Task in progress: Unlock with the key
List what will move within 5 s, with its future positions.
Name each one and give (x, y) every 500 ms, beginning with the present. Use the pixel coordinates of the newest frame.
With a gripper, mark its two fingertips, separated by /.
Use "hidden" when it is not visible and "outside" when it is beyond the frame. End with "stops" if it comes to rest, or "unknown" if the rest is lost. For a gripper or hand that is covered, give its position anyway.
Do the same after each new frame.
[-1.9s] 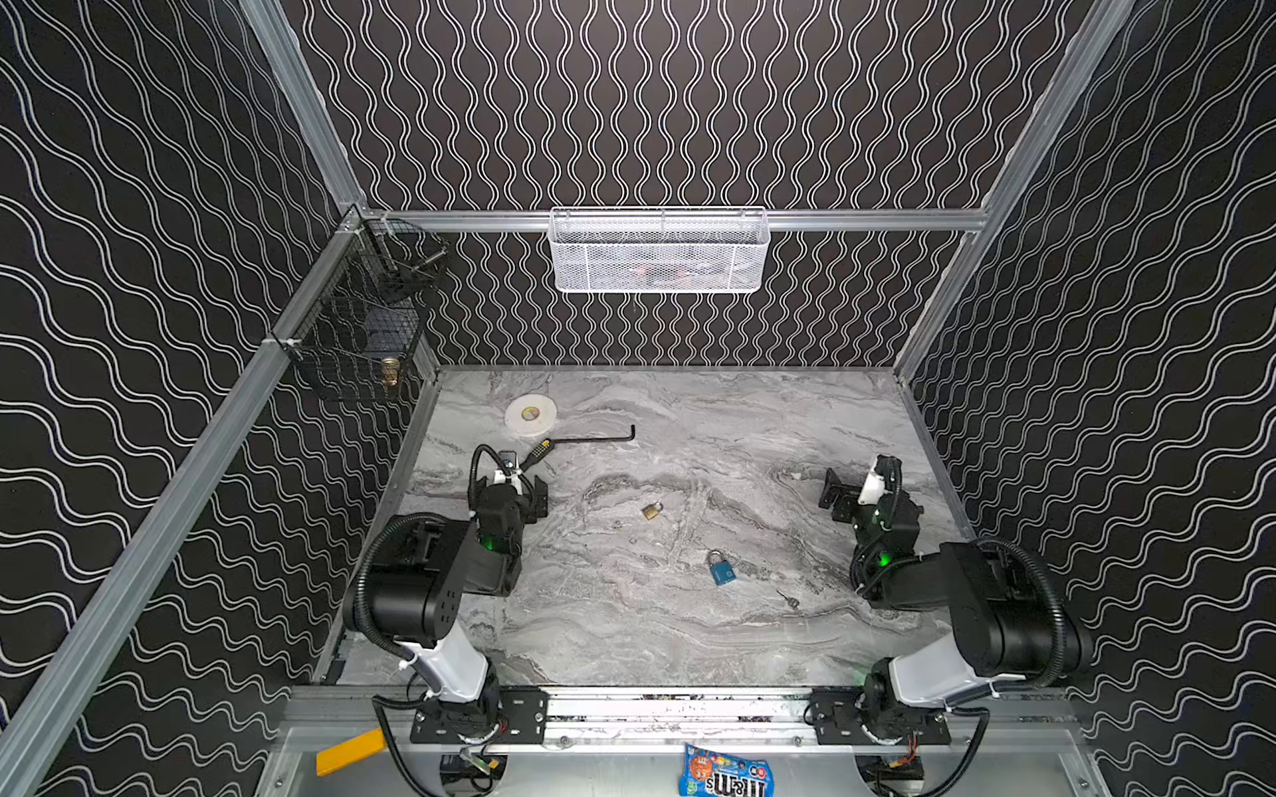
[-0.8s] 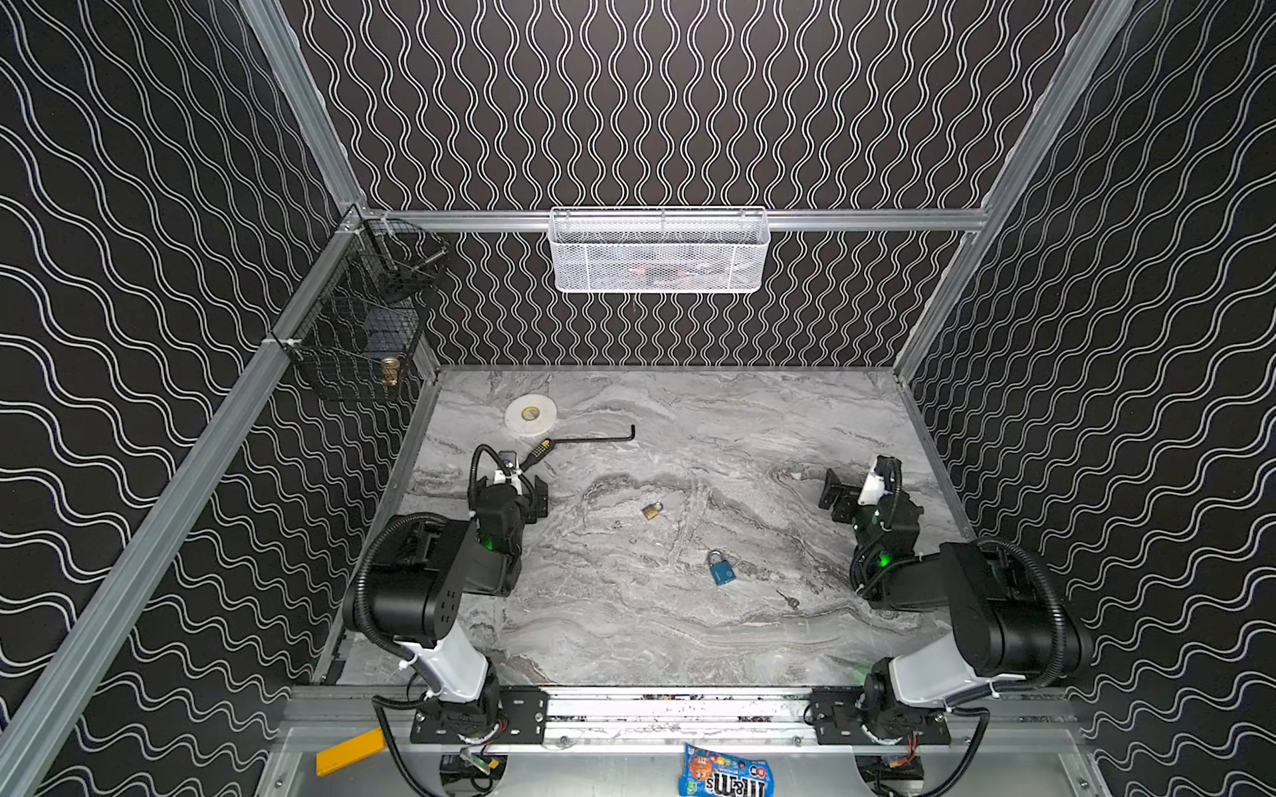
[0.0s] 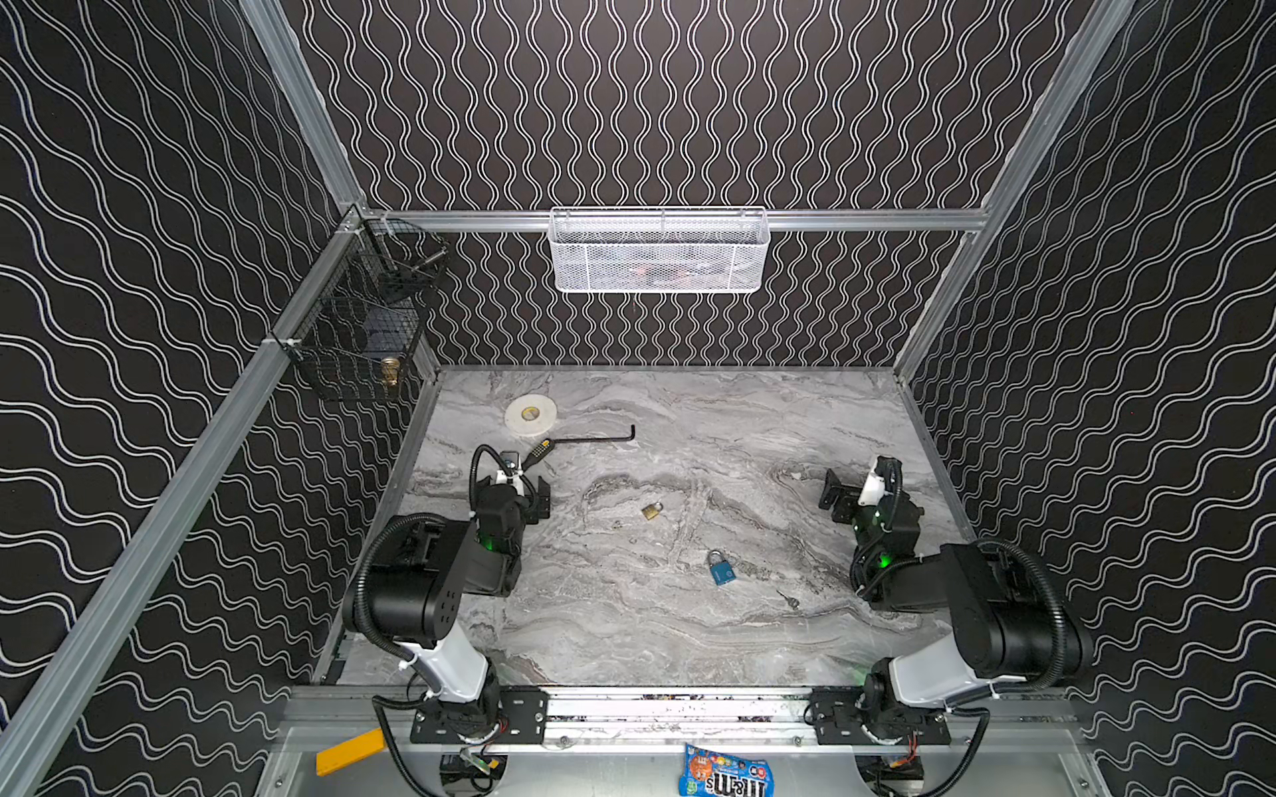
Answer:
robot's left gripper: (491, 478)/(539, 479) (483, 462)/(534, 462) (457, 455)/(511, 440) (461, 466)/(510, 442) (544, 498)/(589, 483) (596, 531)/(643, 523) (625, 557)/(675, 554) (652, 561)/(702, 561) stops
robot's right gripper: (833, 470)/(882, 476) (842, 453)/(893, 459) (850, 430)/(895, 447) (829, 441)/(861, 468) (792, 466)/(828, 489) (769, 516)/(811, 535) (780, 569)/(820, 588) (793, 595)/(817, 609) (791, 602)/(804, 609) stops

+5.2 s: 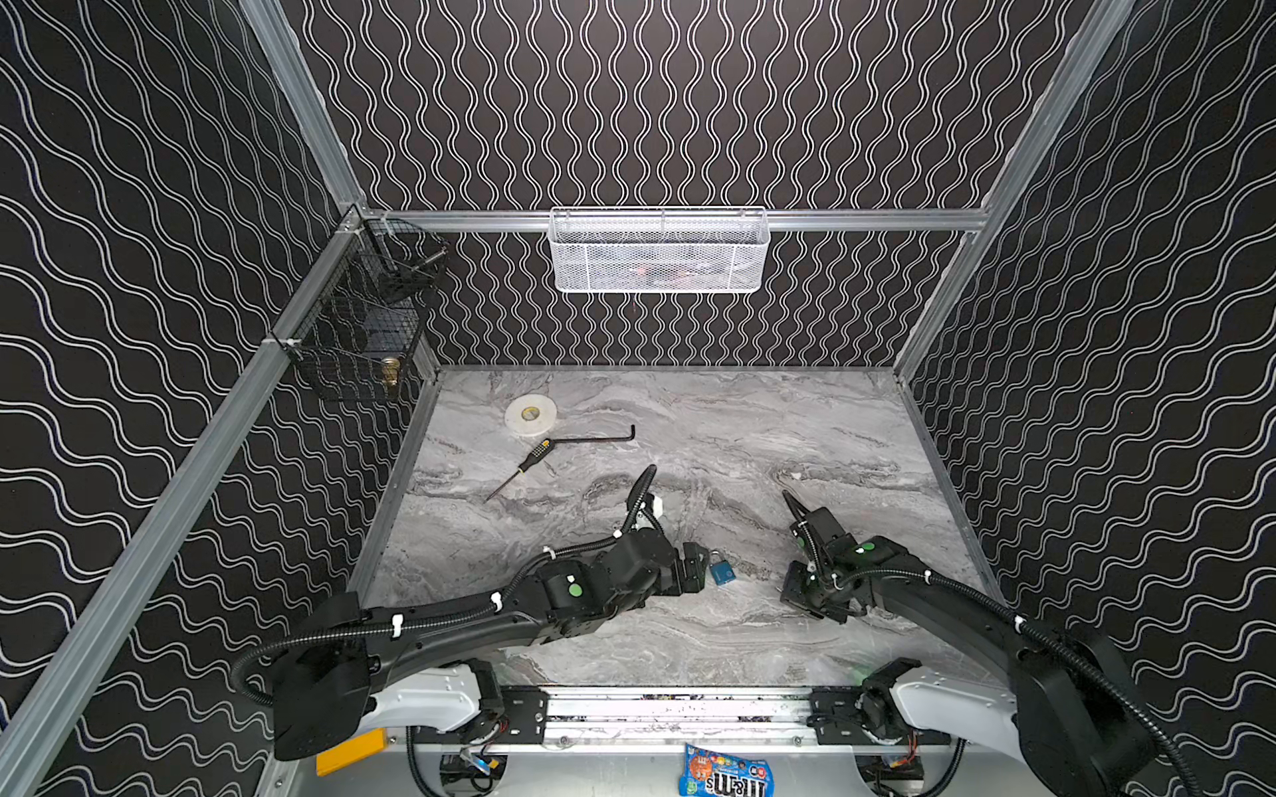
small key: hidden hidden hidden (742, 536) (733, 529) (726, 522) stops
robot's left gripper: (659, 556)/(708, 555) (665, 552)/(712, 545) (687, 545)/(727, 525) (707, 544)/(738, 511) (719, 541)/(743, 505) (724, 530)/(740, 494) (715, 523)/(725, 496) (708, 512)/(713, 498) (711, 510)/(715, 499) stops
robot's right gripper: (791, 601)/(791, 602) (778, 592)/(778, 592) (766, 563)/(766, 563) (751, 544)/(751, 544) (734, 530)/(734, 530) (718, 525)/(718, 525) (723, 527)/(723, 527) stops

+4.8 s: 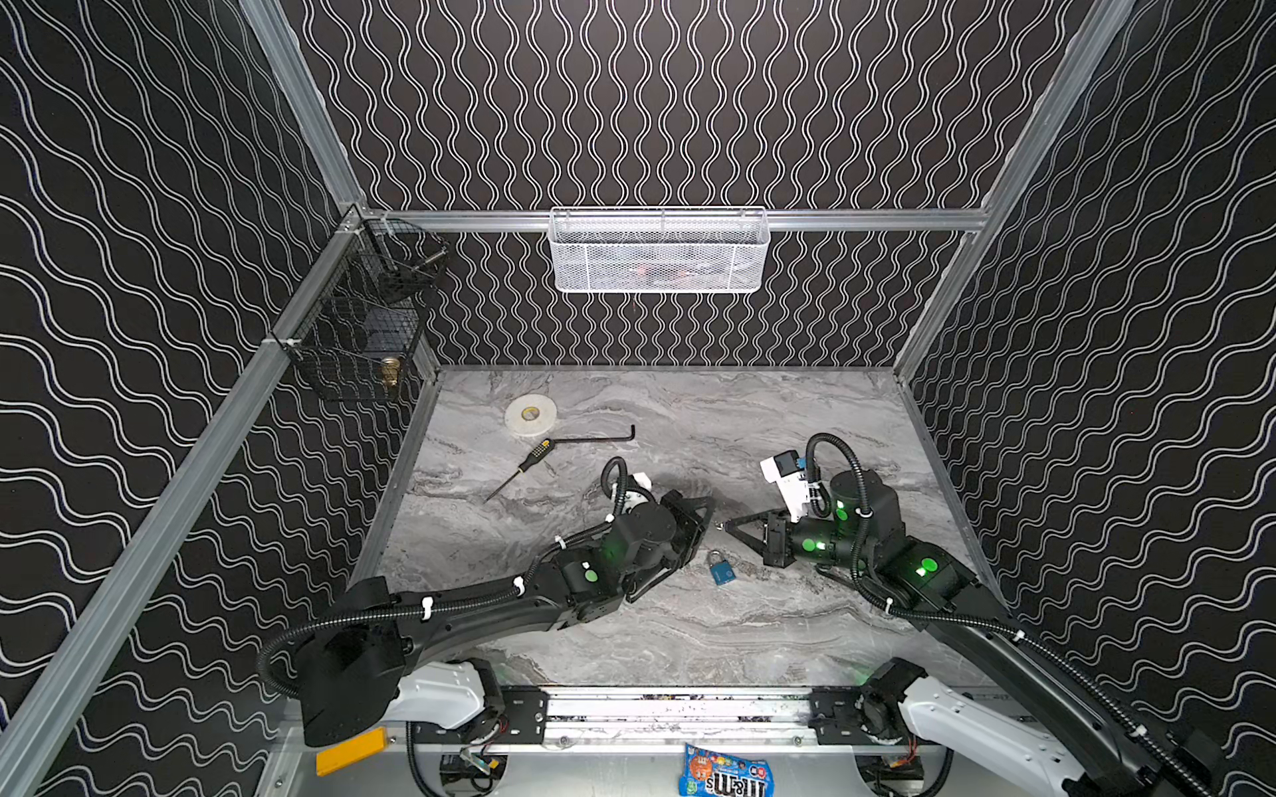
small key: (722, 522) (719, 508) (712, 501) (706, 488) (707, 480) (712, 478) (716, 475) (719, 473) (728, 466) (744, 485) hidden
robot's left gripper: (713, 502)/(714, 501) (697, 483)/(698, 482) (685, 457)/(686, 457) (703, 451)/(704, 452) (711, 448)/(711, 449) (719, 445)/(720, 446) (723, 441)/(724, 442) (725, 442)/(726, 442) (718, 435)/(731, 443) (692, 465)/(724, 463) (694, 548)/(730, 545)
robot's right gripper: (726, 526)/(726, 526) (725, 516)/(742, 507) (712, 513)/(726, 507) (707, 495)/(714, 487) (706, 492)/(709, 485) (707, 488)/(707, 484) (716, 478)/(716, 476) (716, 478)/(716, 478) (731, 472)/(730, 472) (748, 492)/(749, 492) (764, 542)/(764, 542)

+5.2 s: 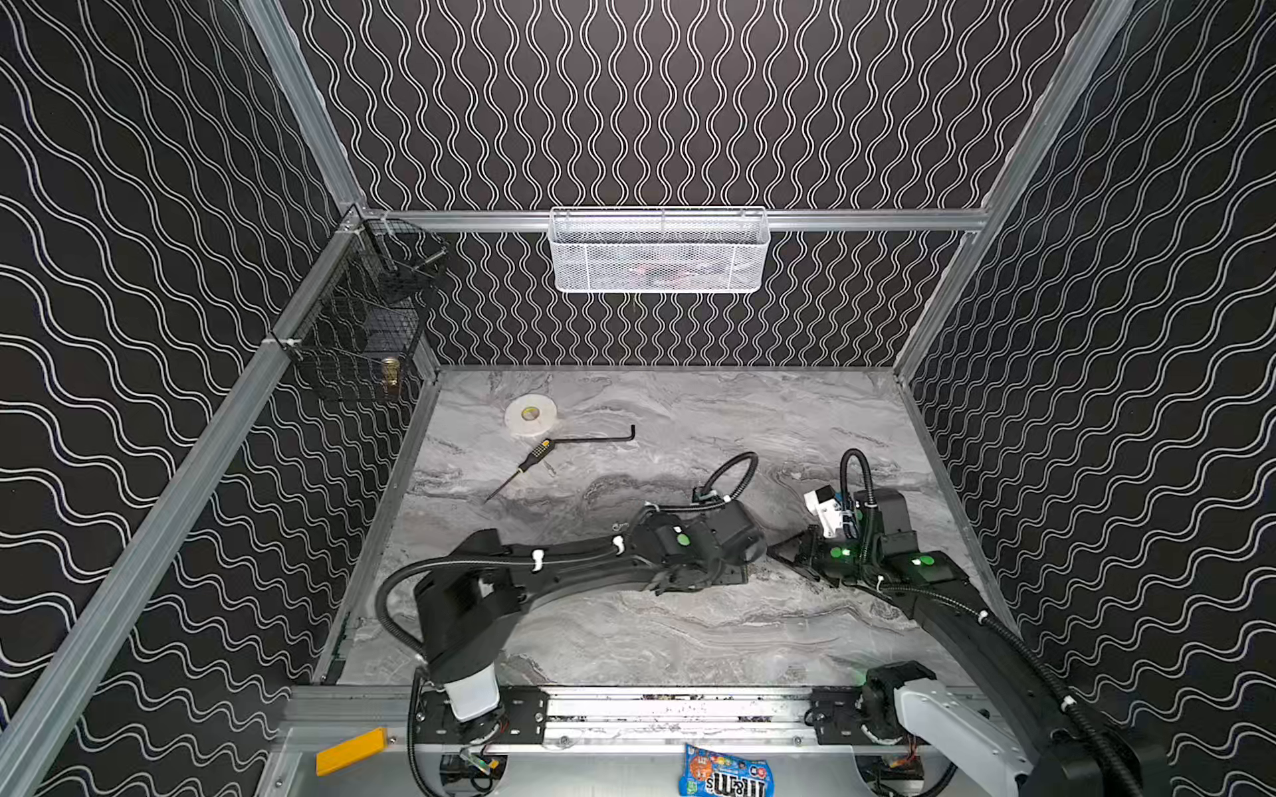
robot's left gripper: (703, 566)/(740, 564) (703, 585)/(739, 585) (715, 576)/(746, 576) (707, 572)/(731, 573) (686, 584)/(707, 583) (675, 590)/(700, 587) (676, 589)/(700, 586) (676, 589)/(701, 587) (678, 589)/(699, 588) (683, 556)/(703, 550) (669, 526)/(690, 519)
robot's right gripper: (768, 549)/(769, 549) (778, 547)/(779, 548) (780, 547)/(781, 547) (781, 547)/(781, 548) (779, 550)/(779, 550) (776, 550)/(777, 551) (775, 552)/(776, 552) (774, 552)/(775, 552) (774, 552)/(775, 552) (764, 547)/(764, 547) (722, 558)/(723, 558)

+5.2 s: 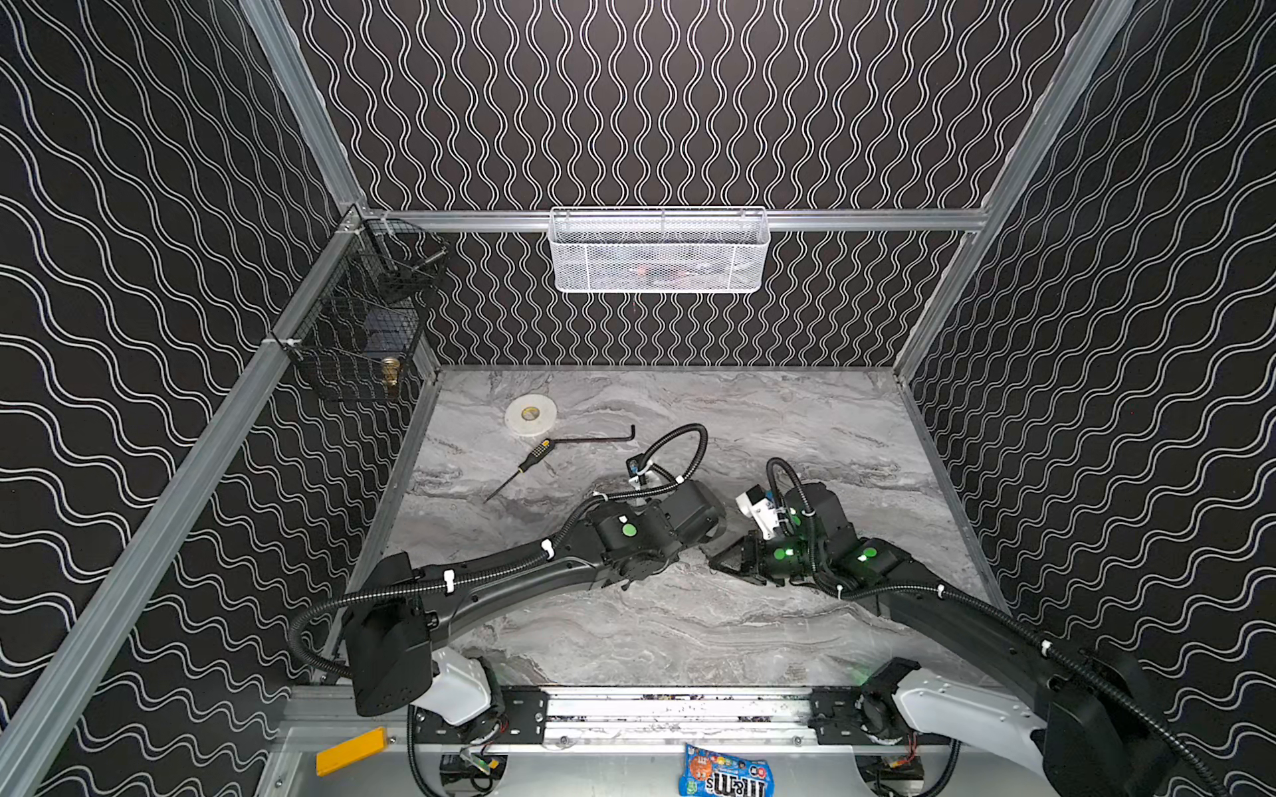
small key: (704, 558) hidden hidden hidden hidden (694, 530) (692, 524) (694, 516) (696, 512) stops
robot's left gripper: (667, 522)/(687, 514) (664, 516)/(683, 505) (664, 520)/(682, 508) (666, 520)/(683, 507) (671, 521)/(687, 507) (671, 526)/(683, 510) (674, 520)/(683, 502) (678, 511)/(686, 493) (680, 512)/(688, 493) (686, 504)/(694, 486) (685, 501)/(694, 483)
robot's right gripper: (710, 560)/(710, 560) (693, 545)/(693, 545) (689, 542)/(689, 542) (688, 539)/(688, 540) (697, 534)/(698, 534) (700, 533)/(701, 533) (700, 527)/(700, 527) (705, 511)/(705, 511) stops

